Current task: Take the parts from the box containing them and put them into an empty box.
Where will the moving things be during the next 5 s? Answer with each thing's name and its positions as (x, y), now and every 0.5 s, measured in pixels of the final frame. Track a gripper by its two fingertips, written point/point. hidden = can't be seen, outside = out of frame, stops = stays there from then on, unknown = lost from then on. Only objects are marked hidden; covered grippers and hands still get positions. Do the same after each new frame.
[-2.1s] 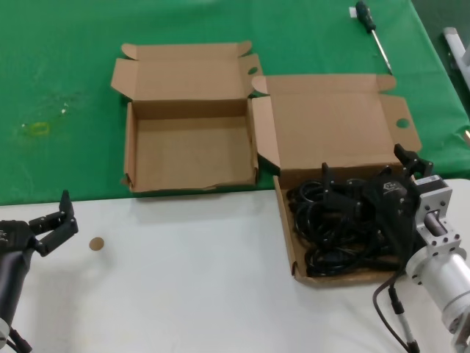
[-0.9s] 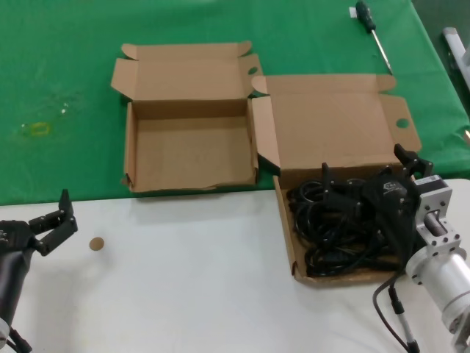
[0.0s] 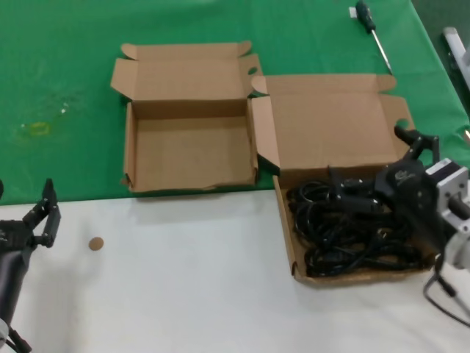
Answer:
bundled black power cable: (339, 196) (339, 196) (339, 196) (339, 196) (339, 196) (339, 198) (338, 195) (314, 175) (267, 149) (226, 139) (184, 129)
robot's left gripper: outside/(53, 185) (18, 184)/(38, 183) (24, 183)/(32, 182) stops
robot's right gripper: (334, 172)/(398, 132) (348, 211)/(376, 137) (369, 224)/(357, 148) (373, 222)/(349, 154) (369, 223)/(345, 163) (363, 224)/(346, 176) (355, 215)/(347, 193) (330, 173)/(327, 161) (260, 149)/(257, 136) (197, 135)/(195, 122) (179, 134)/(177, 121)

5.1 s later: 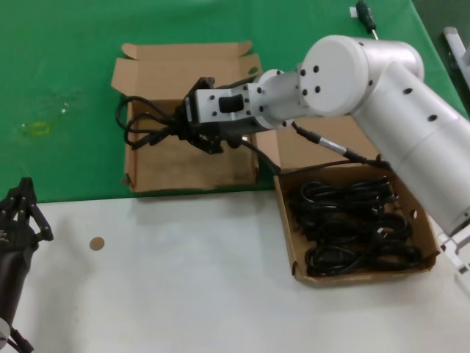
bundled black power cable: (176, 127) (181, 126) (183, 134) (183, 147) (182, 160) stops
robot's left gripper: (25, 183)/(31, 182) (25, 183)/(31, 182) (25, 183)/(31, 182) (25, 183)/(31, 182) (24, 183)/(32, 182) (14, 185)/(42, 183) outside/(53, 185) outside/(64, 190) stops
robot's right gripper: (177, 132)/(175, 119) (181, 126)/(179, 112) (185, 133)/(181, 104) (185, 140)/(178, 90) (180, 150)/(176, 85) (170, 159)/(187, 89) (186, 157)/(225, 95) (228, 155)/(283, 109) (287, 160)/(352, 131) (327, 166)/(397, 148) (327, 166)/(397, 148)

